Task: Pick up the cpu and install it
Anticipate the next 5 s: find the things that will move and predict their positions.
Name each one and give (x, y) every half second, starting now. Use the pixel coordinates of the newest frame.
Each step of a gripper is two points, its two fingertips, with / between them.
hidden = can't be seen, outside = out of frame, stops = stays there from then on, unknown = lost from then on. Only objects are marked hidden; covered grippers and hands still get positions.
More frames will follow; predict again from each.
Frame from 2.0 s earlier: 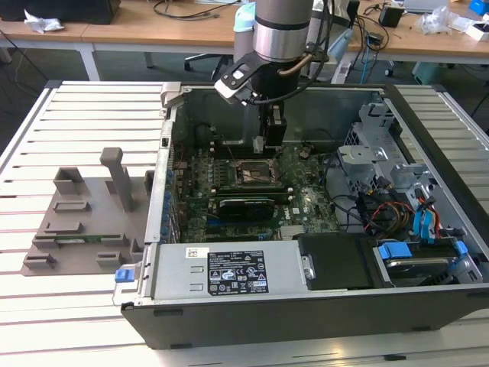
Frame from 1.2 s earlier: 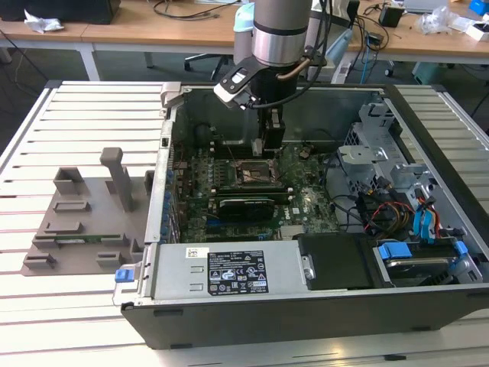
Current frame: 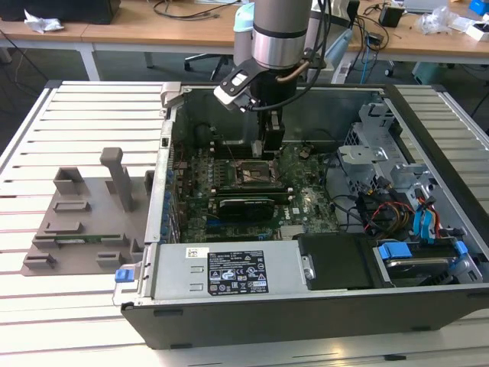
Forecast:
silver square CPU: (262, 149) (262, 149) (262, 150) (261, 151) (260, 154) (258, 157) (256, 160) (255, 164) (256, 167) stops
gripper: (266, 159)/(263, 143) (266, 159)/(263, 144) (266, 159)/(263, 144) (266, 160)/(263, 145) (266, 162)/(263, 146) (265, 166)/(262, 150) (259, 169)/(256, 154) (258, 174)/(256, 159) (258, 177)/(255, 162) stops

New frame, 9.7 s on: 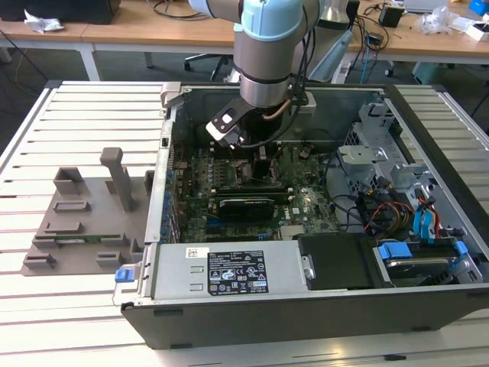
gripper: (256, 180)/(254, 161) (257, 174)/(254, 156) (257, 174)/(254, 156) (257, 174)/(254, 156) (257, 173)/(254, 155) (256, 167)/(254, 158) (255, 163)/(254, 163) (252, 165)/(252, 165) (251, 167)/(251, 167) stops

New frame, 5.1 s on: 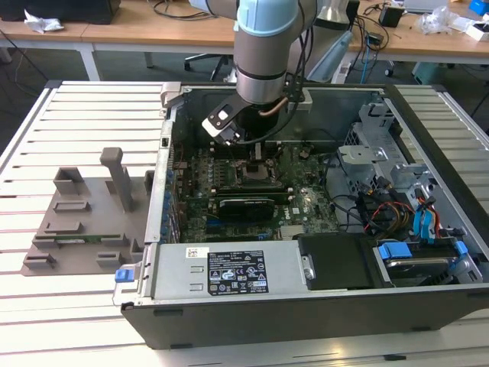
gripper: (252, 170)/(252, 170) (254, 170)/(254, 170) (256, 170)/(256, 169) (257, 165)/(257, 165) (257, 161)/(257, 161) (258, 158)/(258, 158) (258, 156)/(258, 156) (259, 152)/(259, 152) (260, 145)/(260, 145) (260, 143)/(260, 143) (260, 140)/(260, 140)

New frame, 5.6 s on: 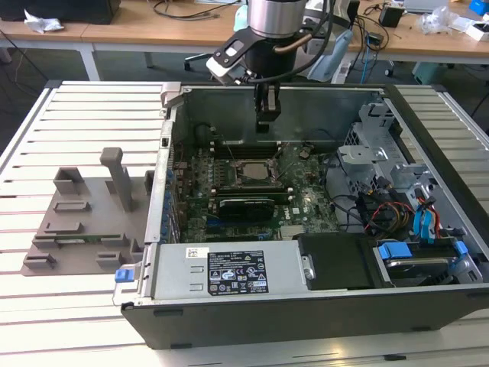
gripper: (261, 132)/(261, 132) (261, 132)/(261, 132) (261, 132)/(261, 131) (265, 132)/(265, 131) (270, 132)/(270, 131) (284, 131)/(284, 131) (297, 133)/(297, 133) (301, 139)/(301, 139) (302, 144)/(302, 144) (301, 149)/(300, 148) (299, 151)/(299, 151)

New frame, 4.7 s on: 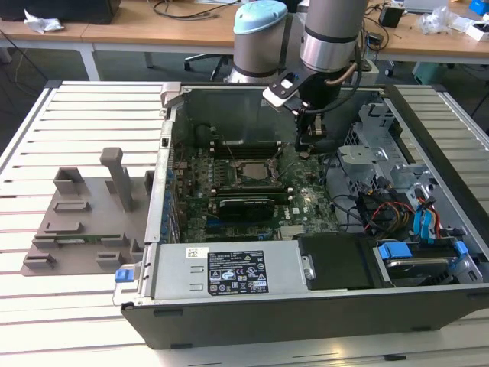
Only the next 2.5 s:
metal CPU socket retention frame: (282, 161) (280, 160) (279, 159) (277, 158) (269, 163) (259, 169)
gripper: (300, 151)/(300, 150) (298, 152)/(298, 151) (293, 152)/(293, 151) (292, 152)/(292, 151) (286, 152)/(286, 152) (281, 152)/(281, 152)

